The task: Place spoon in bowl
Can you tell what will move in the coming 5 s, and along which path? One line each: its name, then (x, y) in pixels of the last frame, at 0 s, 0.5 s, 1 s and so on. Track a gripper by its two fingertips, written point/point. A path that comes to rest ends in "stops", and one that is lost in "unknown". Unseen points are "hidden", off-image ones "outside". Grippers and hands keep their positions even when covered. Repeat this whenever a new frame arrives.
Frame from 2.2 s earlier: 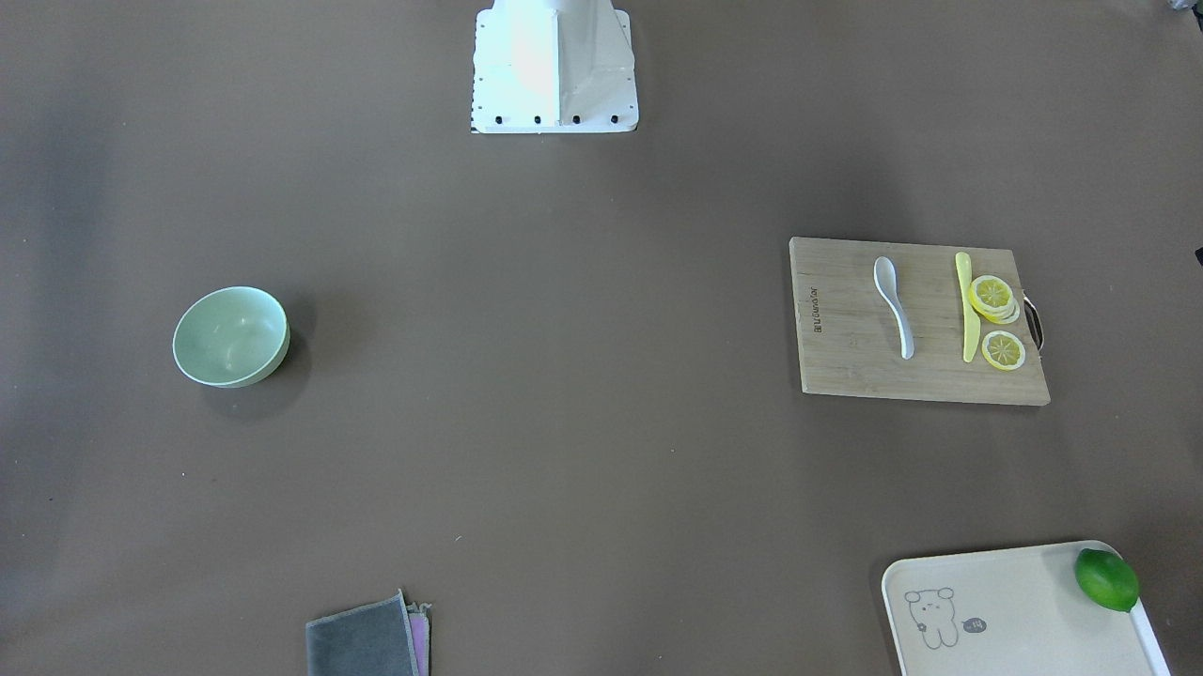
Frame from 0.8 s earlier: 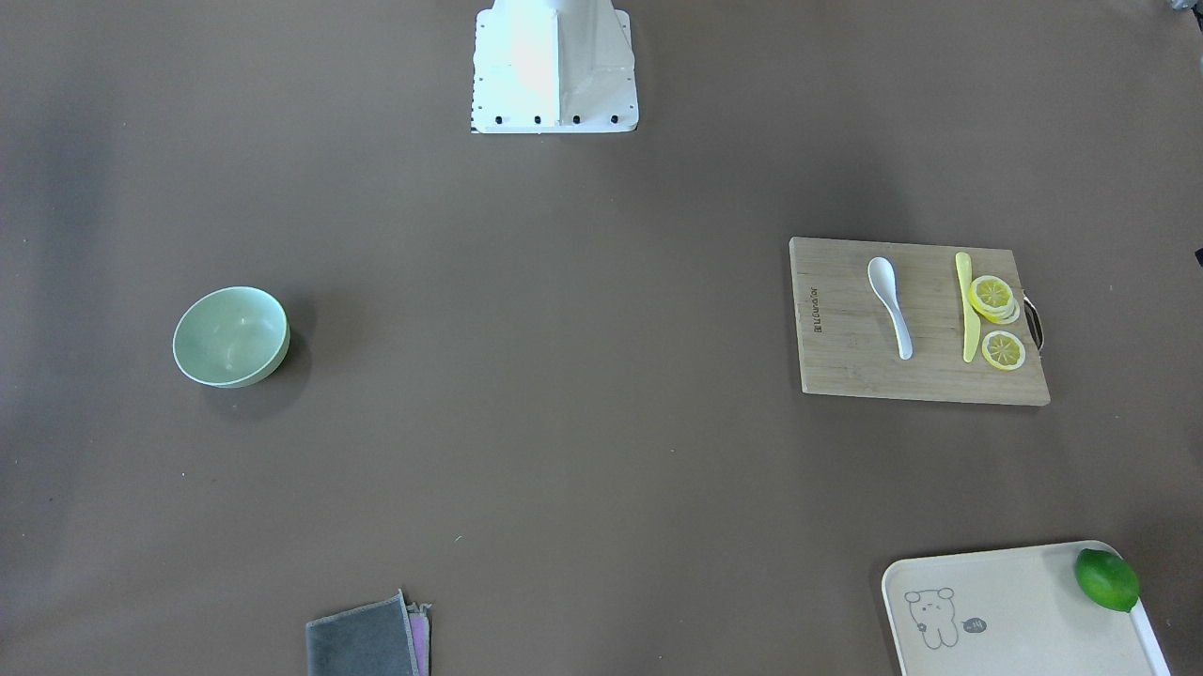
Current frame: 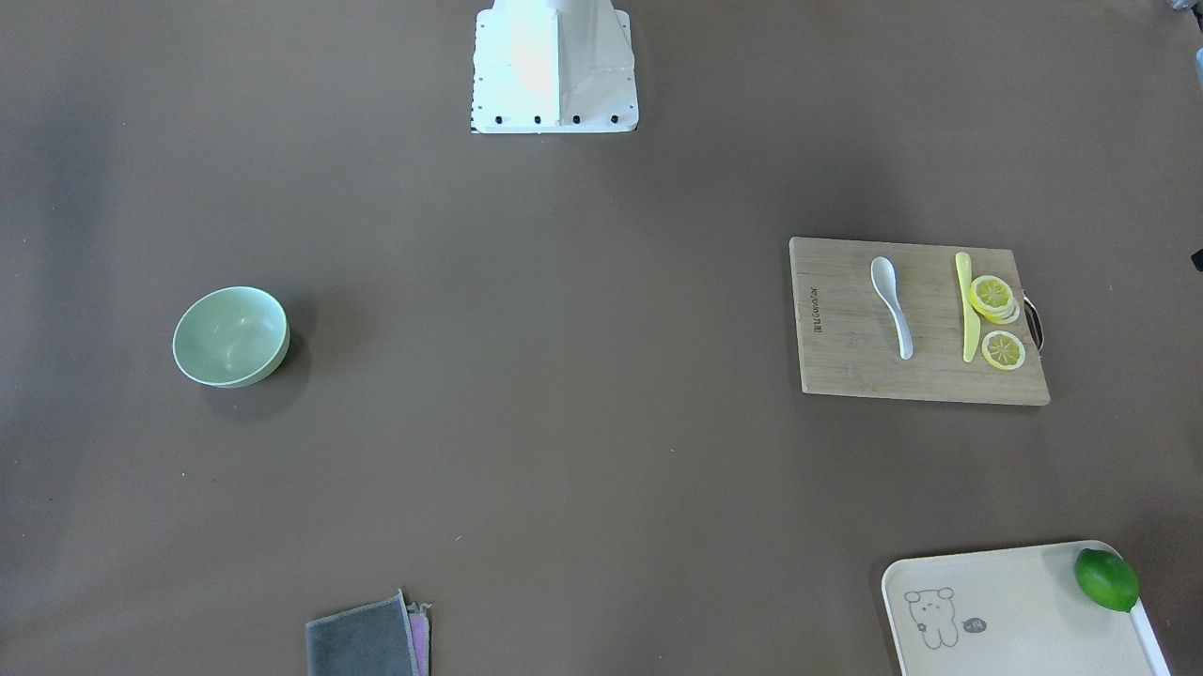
pale green bowl: (231, 336) (231, 336) (231, 336) (231, 336) (231, 336) (231, 336) (231, 336) (237, 332) (346, 325) (454, 317) (534, 301)
white spoon: (891, 302) (891, 302) (891, 302) (891, 302) (891, 302) (891, 302) (891, 302) (891, 302) (890, 303) (889, 304) (858, 300)
robot's left gripper: outside/(1197, 265) outside/(1193, 253) outside/(1162, 263) (1095, 325)/(1030, 318) (984, 357)/(922, 352) (951, 350)/(891, 346) (952, 345)/(890, 343) (942, 339)/(882, 340) (938, 325)/(884, 327) (914, 323)/(880, 323) (882, 317)/(871, 316)
robot's right gripper: outside outside outside (8, 242)/outside (125, 295)/(53, 316) (184, 320)/(118, 336) (209, 332)/(151, 345) (196, 341)/(188, 343) (254, 348)/(251, 348) (408, 325)/(405, 326) (496, 296)/(494, 297)

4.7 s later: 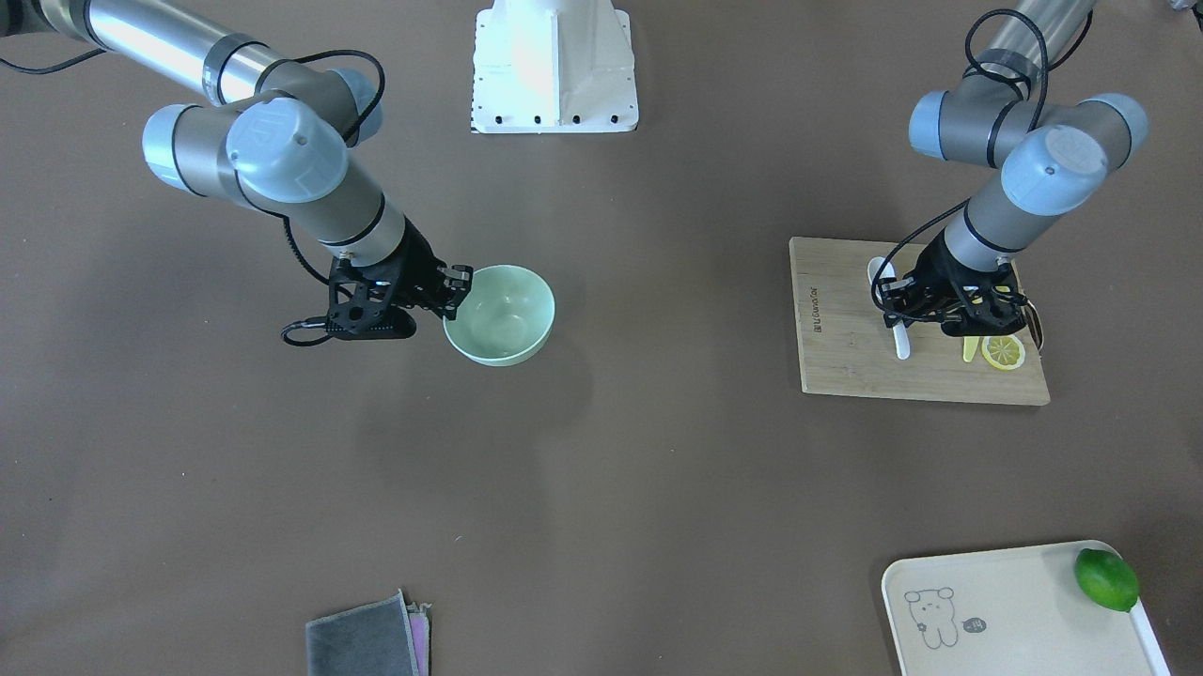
pale green bowl: (500, 314) (559, 291) (568, 290) stops
white spoon: (889, 304) (835, 297) (708, 289) (581, 282) (579, 294) (577, 306) stops
robot's left gripper: (907, 322)/(881, 322) (846, 316)/(836, 314) (675, 294)/(664, 292) (592, 302)/(577, 298) (705, 326)/(647, 312) (954, 370)/(883, 352) (1160, 347)/(1082, 327) outside/(1156, 290) outside outside/(1198, 256) outside/(1196, 260)
robot's right gripper: (454, 312)/(451, 312) (516, 286)/(514, 286) (523, 277)/(505, 279) (359, 279)/(303, 293) (200, 320)/(136, 335) outside outside outside outside outside outside

